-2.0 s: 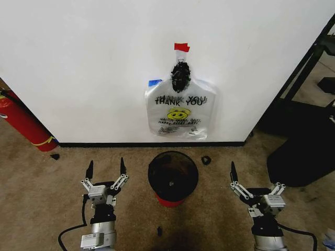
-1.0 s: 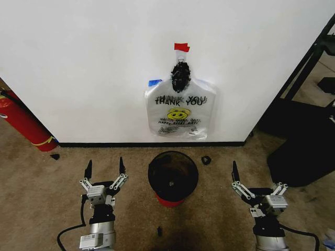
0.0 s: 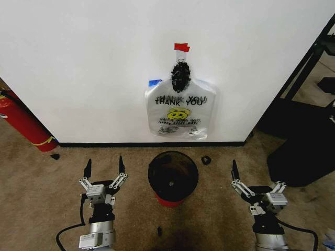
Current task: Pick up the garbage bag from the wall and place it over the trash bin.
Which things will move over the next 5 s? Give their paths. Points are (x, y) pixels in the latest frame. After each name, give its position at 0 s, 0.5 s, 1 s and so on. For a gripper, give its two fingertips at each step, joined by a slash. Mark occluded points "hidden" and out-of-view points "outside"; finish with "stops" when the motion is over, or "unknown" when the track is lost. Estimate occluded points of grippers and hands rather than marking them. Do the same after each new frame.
robot's left gripper: (91, 160)/(120, 157) (92, 160)/(120, 157) (90, 161)/(118, 157) (84, 160)/(113, 156) (82, 161)/(111, 157) (81, 161)/(110, 157) (80, 162)/(110, 158) stops
robot's right gripper: (266, 163)/(236, 163) (261, 161)/(233, 161) (252, 159)/(227, 161) (239, 153)/(216, 157) (228, 144)/(207, 151) (219, 135)/(200, 141) (207, 119)/(189, 125) (195, 102)/(177, 108) (188, 88)/(170, 92) (181, 85)/(168, 88) (177, 84)/(173, 85)

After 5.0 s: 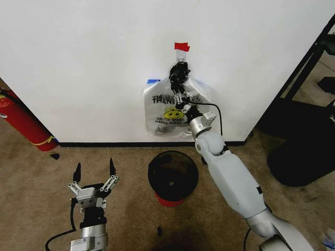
translucent smiley plastic bag: (177, 106) (178, 107) (180, 108) (181, 110) (186, 116) (188, 122) (191, 125) (194, 127) (197, 128) (200, 128) (202, 127)
robot's left gripper: (80, 164)/(110, 159) (80, 164)/(110, 159) (82, 164)/(111, 160) (84, 164)/(113, 160) (87, 164)/(116, 161) (89, 164)/(117, 161) (91, 164)/(119, 161) (92, 164)/(120, 161) (92, 164)/(120, 161) (94, 164)/(122, 161) (96, 165)/(123, 162)
robot's right gripper: (177, 84)/(173, 85) (178, 86)/(178, 86) (184, 93)/(184, 93) (191, 109)/(191, 109) (200, 121)/(200, 121) (211, 137)/(211, 137) (219, 148)/(219, 148) (224, 164)/(224, 164) (228, 180)/(228, 180) (231, 192)/(231, 192) (231, 195)/(231, 195)

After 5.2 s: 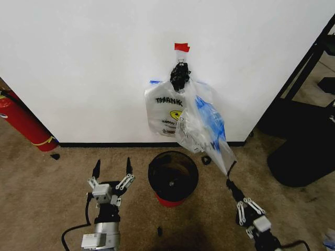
translucent smiley plastic bag: (203, 127) (195, 121) (193, 120) (194, 120) (195, 120) (196, 120) (194, 120) (192, 119) (190, 119) stops
robot's left gripper: (101, 159)/(129, 157) (133, 131)/(159, 137) (175, 126)/(200, 136) (200, 117)/(224, 129) (199, 120)/(218, 132) (196, 124)/(208, 132) (195, 126)/(196, 127) (197, 115)/(197, 115) (191, 115)/(191, 115) (195, 117)/(196, 117) (194, 119)/(195, 119)
robot's right gripper: (231, 184)/(231, 184) (223, 161)/(223, 161) (220, 161)/(220, 161) (224, 162)/(224, 162) (224, 163)/(224, 163) (225, 163)/(225, 163) (225, 162)/(225, 162) (228, 160)/(227, 161) (243, 154)/(228, 160) (250, 125)/(228, 135) (220, 119)/(203, 130)

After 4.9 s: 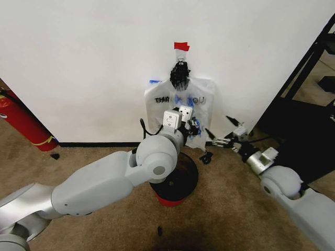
translucent smiley plastic bag: (188, 119) (188, 119) (188, 119) (189, 122) (190, 126) (187, 130) (180, 132) (177, 137) (175, 142) (176, 144) (178, 145)
robot's left gripper: (194, 118)/(194, 118) (195, 119)/(196, 119) (197, 119)/(197, 119) (191, 119)/(191, 119) (180, 126)/(180, 126) (170, 133)/(171, 133) (153, 137)/(154, 137) (148, 147)/(148, 147) (140, 146)/(140, 146) (132, 136)/(133, 136) (125, 113)/(125, 113)
robot's right gripper: (224, 118)/(207, 129) (203, 115)/(191, 124) (196, 121)/(193, 123) (200, 119)/(200, 119) (212, 120)/(212, 120) (213, 136)/(213, 136) (205, 146)/(205, 146) (207, 156)/(206, 156) (208, 154)/(208, 154) (211, 151)/(211, 151) (220, 136)/(220, 136)

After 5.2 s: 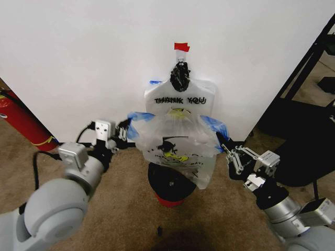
translucent smiley plastic bag: (179, 145) (177, 151) (175, 158) (173, 165) (172, 168) (172, 171) (172, 175) (172, 177) stops
robot's left gripper: (127, 118)/(128, 118) (137, 128)/(137, 128) (135, 139)/(136, 139) (140, 154)/(140, 154) (140, 157)/(141, 157) (139, 175)/(139, 175) (138, 182)/(139, 182) (137, 184)/(137, 184) (140, 199)/(140, 199) (141, 189)/(141, 189) (144, 192)/(144, 192)
robot's right gripper: (220, 135)/(219, 135) (215, 138)/(214, 138) (204, 152)/(204, 152) (204, 160)/(203, 160) (204, 166)/(204, 166) (204, 178)/(204, 178) (206, 182)/(205, 182) (203, 188)/(203, 188) (206, 189)/(206, 189) (206, 180)/(206, 180) (201, 179)/(201, 179)

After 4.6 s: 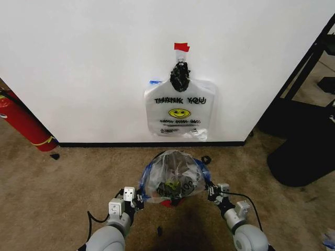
robot's left gripper: (141, 190)/(141, 190) (144, 191)/(144, 191) (145, 189)/(145, 189) (141, 188)/(145, 189) (126, 185)/(142, 187) (119, 177)/(142, 180) (121, 154)/(145, 158) (129, 151)/(150, 156) (147, 140)/(163, 146) (159, 142)/(170, 151) (159, 144)/(168, 153)
robot's right gripper: (206, 180)/(205, 180) (200, 177)/(200, 177) (196, 174)/(196, 174) (201, 174)/(198, 175) (217, 172)/(204, 176) (230, 164)/(210, 169) (246, 172)/(221, 174) (249, 184)/(223, 185) (258, 196)/(231, 195) (265, 199)/(237, 197) (263, 196)/(236, 196)

